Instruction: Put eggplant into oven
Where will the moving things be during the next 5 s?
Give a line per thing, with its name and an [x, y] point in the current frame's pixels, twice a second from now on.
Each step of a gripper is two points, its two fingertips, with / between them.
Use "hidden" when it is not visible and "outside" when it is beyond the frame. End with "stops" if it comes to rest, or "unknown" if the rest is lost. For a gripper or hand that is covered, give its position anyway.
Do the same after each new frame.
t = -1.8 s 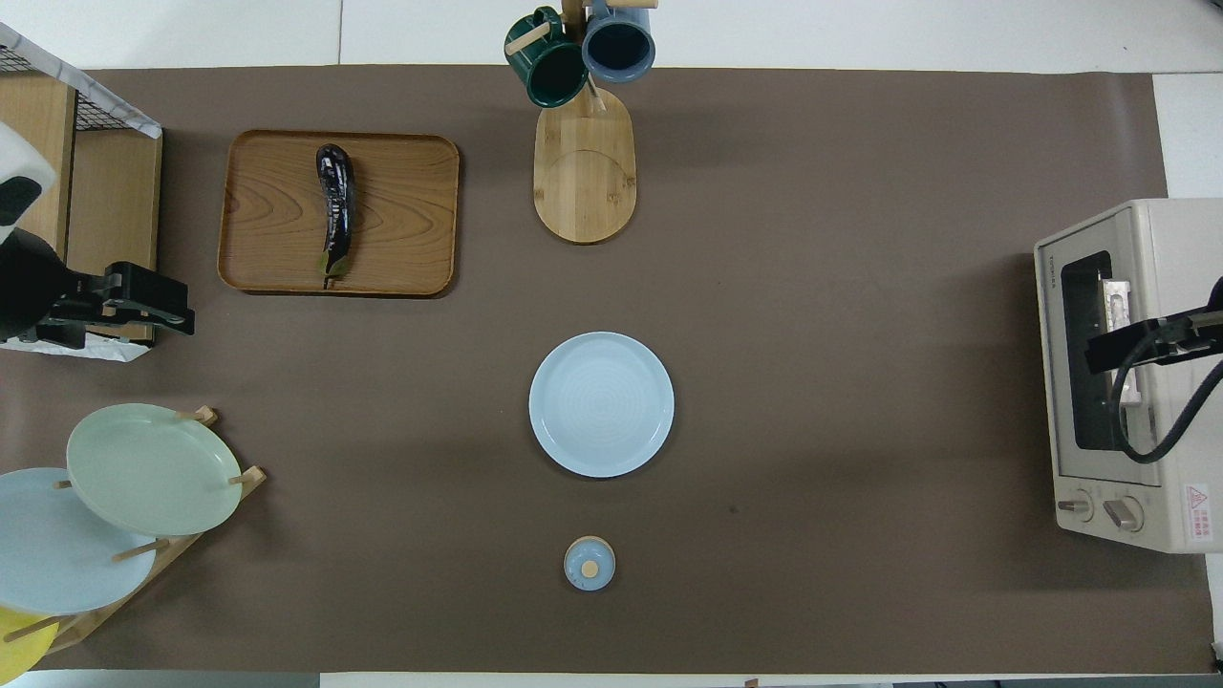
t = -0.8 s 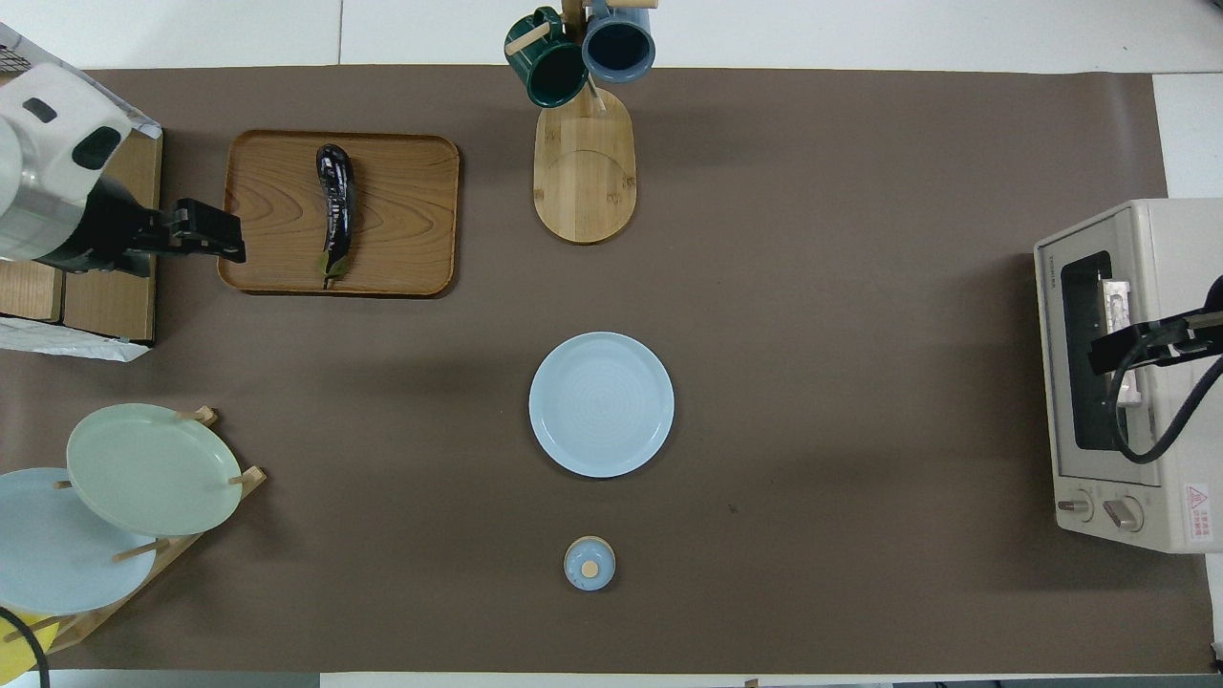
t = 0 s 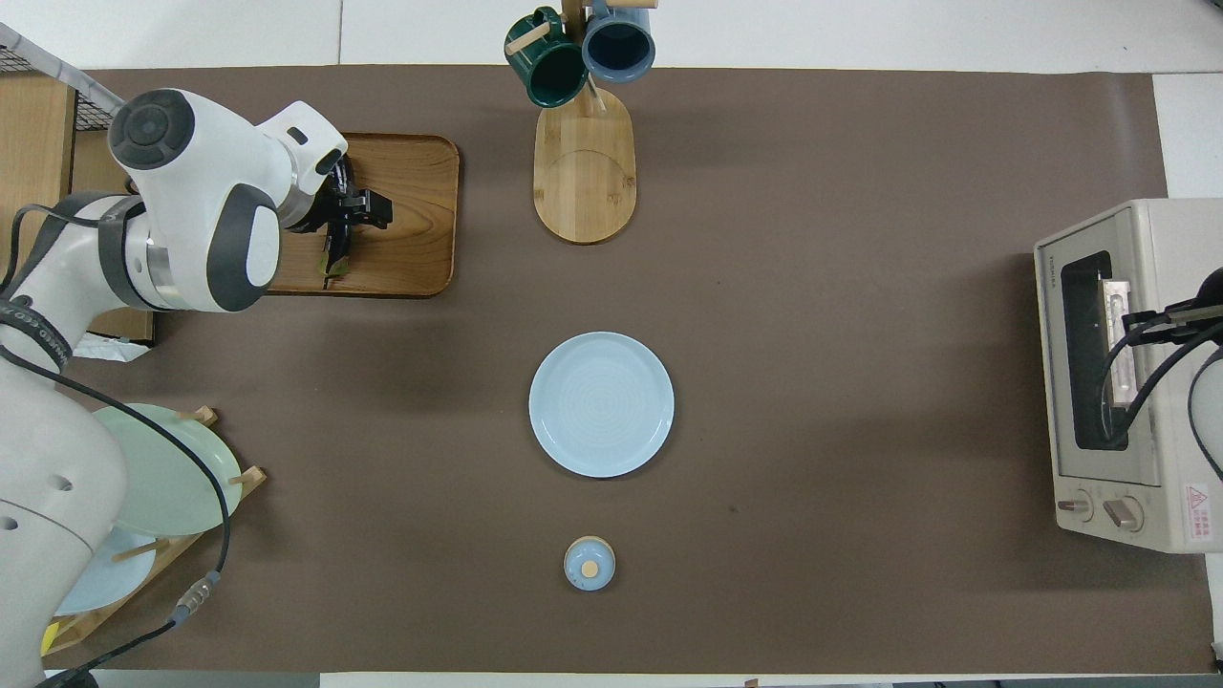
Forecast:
dark purple eggplant: [336, 212] [336, 212] [338, 212] [338, 202] [438, 274] [536, 351] [590, 405] [591, 405] [591, 405] [587, 405] hidden
toaster oven door: [1097, 350] [1097, 350] [1076, 348] [1017, 353] [1000, 357] stops
robot's left gripper: [376, 216]/[311, 219] [371, 214]/[306, 215] [360, 216]/[321, 216] [352, 206]/[331, 207] [395, 242]/[370, 246] [571, 344]/[546, 347] [611, 402]/[589, 403] [607, 406]/[585, 408] [590, 363]/[519, 371] [382, 248]/[303, 264] [276, 270]/[189, 277]
robot's right gripper: [1142, 333]/[1141, 333] [1121, 332]/[1120, 333] [1087, 332]/[1086, 332] [968, 336]/[967, 336] [915, 344]/[915, 344] [901, 341]/[901, 341] [883, 310]/[872, 311] [884, 310]/[830, 316] [871, 300]/[805, 309] [703, 324]/[624, 330] [552, 367]/[489, 371]

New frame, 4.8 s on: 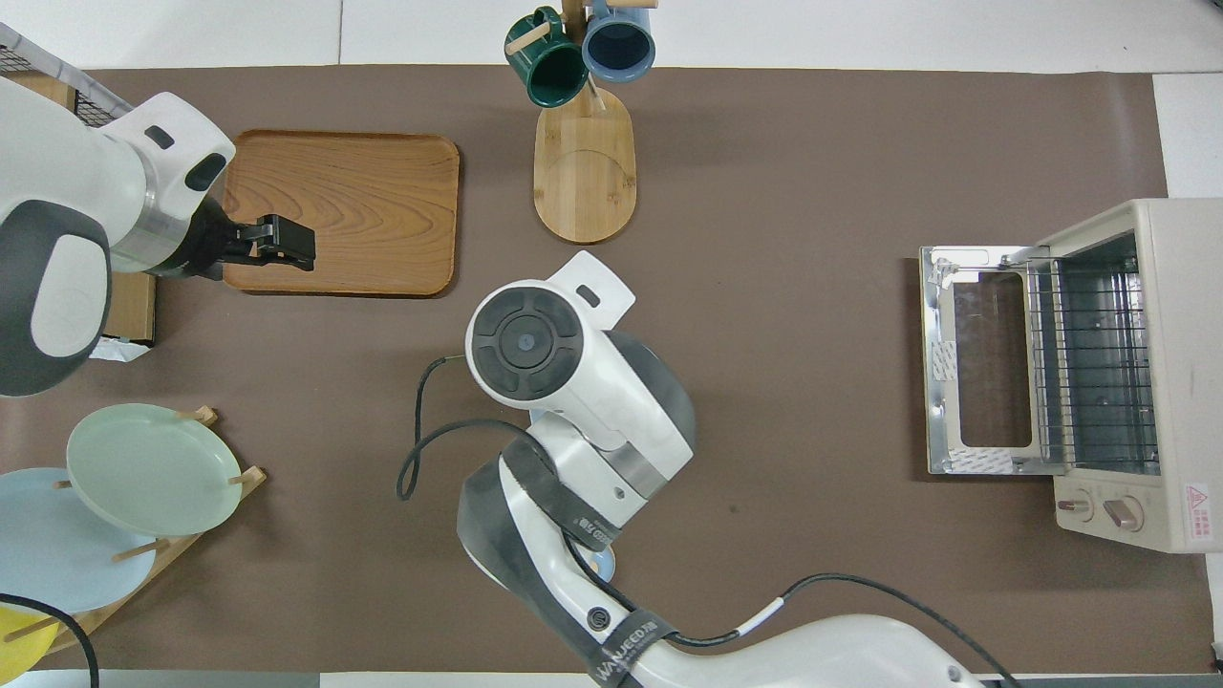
dark purple eggplant: hidden [587, 405] [587, 405] [591, 403] [644, 374] hidden hidden hidden [1093, 340] [1080, 350] [1094, 348]
light blue plate: hidden [602, 403] [602, 403] [605, 401] [649, 374] hidden hidden [1089, 344] [1086, 349] stops
robot's left gripper: [299, 258]/[214, 267] [261, 300]/[169, 304] [255, 320]/[161, 324] [258, 323]/[164, 326] [256, 323]/[162, 326] [253, 326]/[158, 328] [251, 330]/[155, 332] [249, 334]/[151, 336] [248, 335]/[151, 337] [245, 336]/[148, 337] [236, 335]/[139, 337]
robot's right gripper: [579, 353]/[506, 356] [548, 377]/[514, 379] [550, 391]/[523, 393] [542, 402]/[528, 403] [570, 380]/[567, 381] [759, 314]/[757, 315] [943, 345]/[941, 345] [1027, 360]/[1025, 360] [1022, 373]/[1019, 374] [1031, 363]/[1004, 372] [924, 336]/[923, 336]

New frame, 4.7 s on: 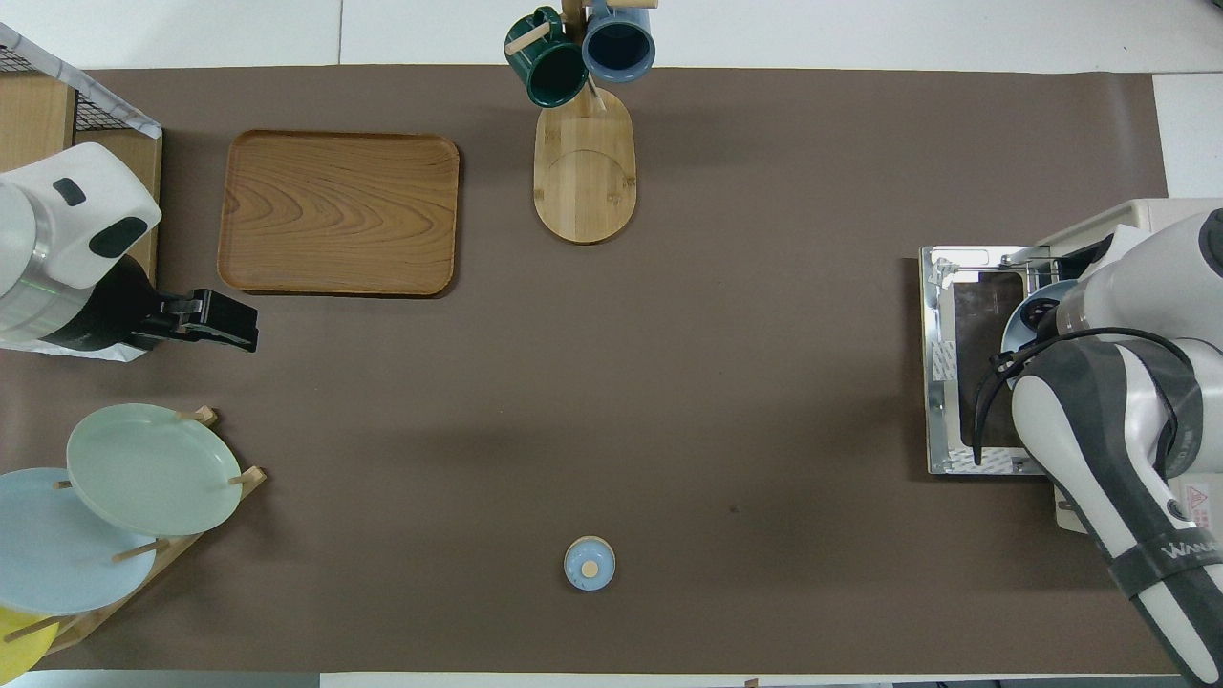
dark purple eggplant: [1080, 350] [1105, 346] [1106, 346] [1104, 345] [1101, 344] hidden hidden hidden hidden hidden hidden
light blue plate: [1076, 352] [1090, 357] [1091, 357] [1090, 357] [1087, 357] hidden hidden [1152, 357] stops
toaster oven door: [992, 359] [992, 359] [992, 359] [992, 359] [993, 359] [1046, 350] [1090, 349] stops
robot's right gripper: [1012, 346]/[988, 354] [885, 341]/[884, 341] [892, 356]/[891, 356] [903, 364]/[903, 365] [915, 364]/[914, 364] [994, 342]/[994, 342] [1122, 339]/[1121, 339] [1134, 332]/[1115, 338] [1171, 323]/[1083, 341] [1169, 316]/[1073, 336] [1183, 321]/[1085, 339]

